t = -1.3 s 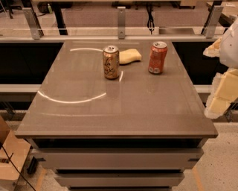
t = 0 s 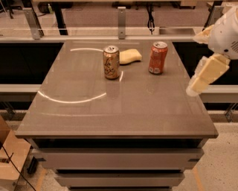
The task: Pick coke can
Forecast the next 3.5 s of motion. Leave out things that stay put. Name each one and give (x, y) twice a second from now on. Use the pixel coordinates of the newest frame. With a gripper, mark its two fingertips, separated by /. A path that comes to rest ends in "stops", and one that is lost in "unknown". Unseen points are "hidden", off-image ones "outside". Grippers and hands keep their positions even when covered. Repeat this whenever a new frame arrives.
robot gripper: (191, 93)/(194, 38) (190, 90)/(196, 37) (182, 80)/(194, 29) (171, 69)/(189, 24) (162, 68)/(181, 29) (155, 69)/(173, 36) (152, 66)/(165, 45) (151, 61)/(158, 51)

